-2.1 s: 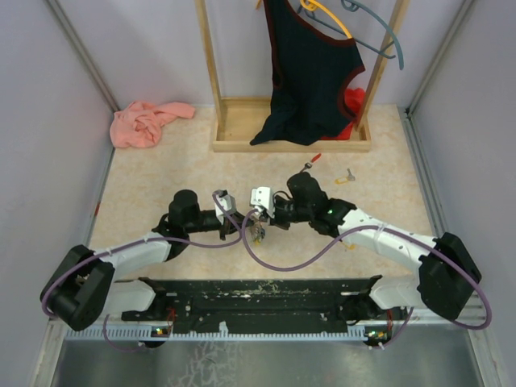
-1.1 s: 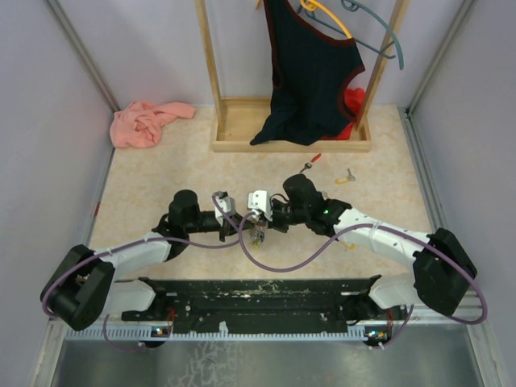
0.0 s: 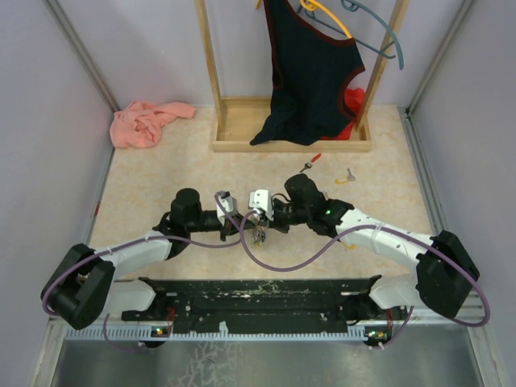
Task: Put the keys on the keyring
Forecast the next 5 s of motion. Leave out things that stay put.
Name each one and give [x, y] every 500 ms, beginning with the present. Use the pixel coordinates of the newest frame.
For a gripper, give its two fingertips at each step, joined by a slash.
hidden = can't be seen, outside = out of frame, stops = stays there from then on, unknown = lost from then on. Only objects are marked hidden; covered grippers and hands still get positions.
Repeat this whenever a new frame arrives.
large keyring with tagged keys: [258, 233] [258, 233] [257, 230] [255, 227] [247, 219] [238, 213] [231, 209] stops
key with red and white tag: [261, 223] [262, 225] [269, 237] [272, 241] [272, 242] [272, 242] hidden hidden [286, 227] stops
robot's left gripper: [255, 224]/[255, 224] [255, 224]/[255, 224] [253, 221]/[253, 221] [249, 217]/[249, 217] [240, 210]/[240, 210] [227, 202]/[227, 202] [220, 199]/[220, 199] stops
robot's right gripper: [258, 224]/[258, 223] [257, 224]/[257, 223] [257, 223]/[258, 216] [272, 226]/[277, 220] [281, 241]/[286, 235] [275, 241]/[279, 235] [275, 238]/[279, 230] [286, 226]/[292, 220] [291, 234]/[299, 231] [292, 227]/[297, 227] [292, 225]/[296, 225]

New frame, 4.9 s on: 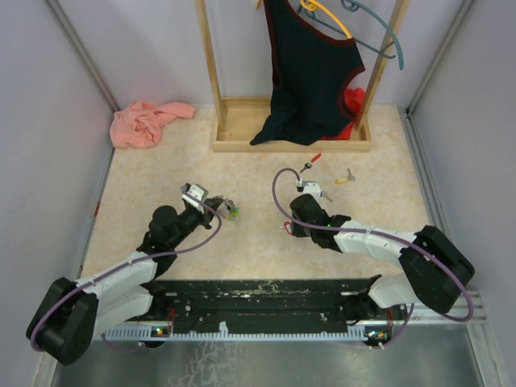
large keyring with tagged keys: [230, 208] [230, 208] [230, 208] [231, 210] [241, 221] [249, 231] [253, 235] stops
key with red and white tag: [287, 227] [287, 227] [286, 228] [288, 231] [281, 226] [272, 224] [261, 229] [257, 230] stops
robot's left gripper: [221, 199]/[221, 199] [221, 199]/[221, 199] [221, 199]/[221, 199] [224, 201]/[224, 201] [237, 212]/[237, 212] [245, 224]/[245, 224] [248, 228]/[248, 228] stops
robot's right gripper: [292, 225]/[296, 225] [293, 228]/[297, 228] [293, 229]/[296, 229] [295, 224]/[296, 224] [288, 220]/[289, 219] [270, 221]/[270, 220] [260, 227]/[260, 226] [255, 226]/[255, 225] stops

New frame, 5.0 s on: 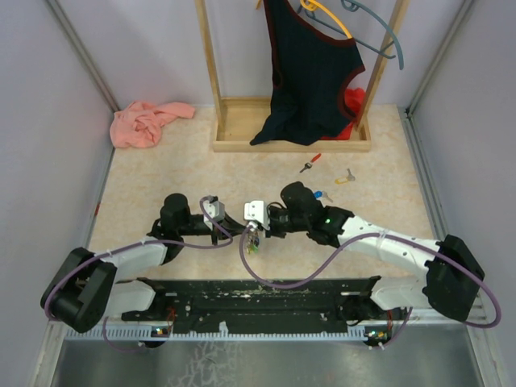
robot's right gripper: [254, 228]/[254, 227] [250, 228]/[250, 228] [250, 226]/[250, 225] [252, 225]/[252, 224] [253, 224]/[253, 223] [255, 225]/[255, 223] stops

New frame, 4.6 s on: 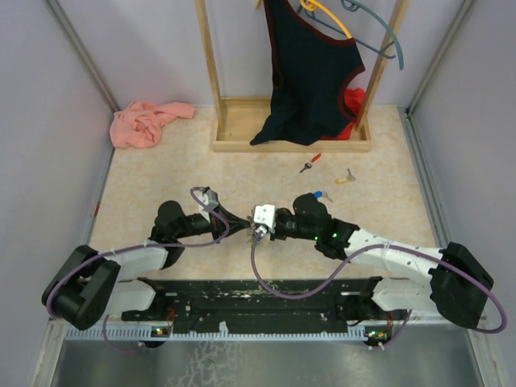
large keyring with tagged keys: [253, 231] [257, 231] [258, 231] [260, 231] [259, 231] [256, 230] [253, 228] [255, 227] [261, 233] [264, 236] [265, 236]
key with red and white tag: [256, 228] hidden hidden hidden hidden hidden hidden hidden hidden hidden [260, 241]
robot's left gripper: [250, 224]/[250, 224] [249, 220]/[250, 221] [248, 216]/[250, 222] [254, 215]/[254, 221] [256, 219]/[256, 219] [253, 213]/[253, 213] [252, 212]/[252, 212] [252, 208]/[252, 208] [248, 212]/[251, 217] [256, 218]/[258, 224] [260, 222]/[260, 225]

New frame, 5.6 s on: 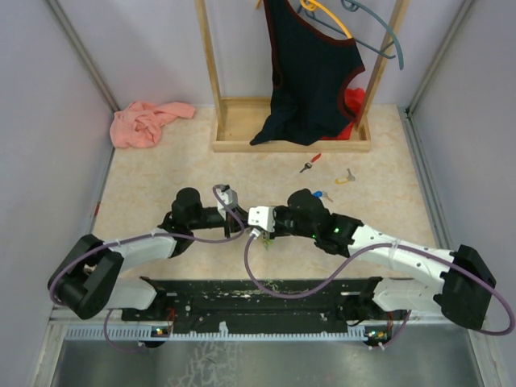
large keyring with tagged keys: [265, 234] [264, 231] [263, 236] [265, 246] [272, 259] stops
robot's left gripper: [260, 221]/[260, 221] [259, 219]/[259, 219] [259, 217]/[259, 217] [255, 213]/[256, 215] [245, 222]/[249, 226] [252, 232]/[255, 235] [268, 244]/[272, 248] [286, 256]/[288, 259] [287, 261]/[289, 264] [283, 256]/[286, 259] [282, 250]/[285, 254]
robot's right gripper: [262, 217]/[262, 216] [265, 218]/[265, 218] [262, 222]/[262, 221] [263, 219]/[263, 218] [262, 218]/[262, 217] [271, 233]/[276, 225] [285, 254]/[293, 248] [295, 248]/[304, 245] [299, 241]/[309, 239] stops

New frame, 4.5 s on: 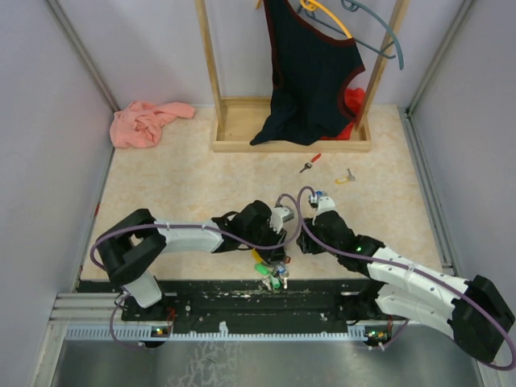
large keyring with tagged keys: [271, 260] [269, 258] [267, 258] [265, 257] [265, 257] [265, 257] [263, 256] [262, 249] [260, 242] stops
key with red and white tag: [287, 260] [285, 259] [283, 259] [281, 258] [281, 257] [279, 257] [274, 256] [267, 254] [261, 252] [255, 251] [249, 252]
robot's left gripper: [283, 256]/[286, 259] [282, 250]/[285, 253] [280, 252]/[283, 255] [277, 247]/[281, 251] [274, 250]/[277, 253] [277, 252]/[277, 252] [268, 237]/[268, 237] [258, 225]/[258, 225] [259, 227]/[259, 227] stops
robot's right gripper: [298, 240]/[307, 238] [297, 241]/[306, 238] [296, 241]/[305, 238] [296, 242]/[305, 239] [295, 241]/[304, 239] [296, 243]/[305, 241] [290, 241]/[297, 237] [274, 238]/[278, 231] [264, 222]/[266, 216] [261, 228]/[262, 225] [261, 230]/[261, 229]

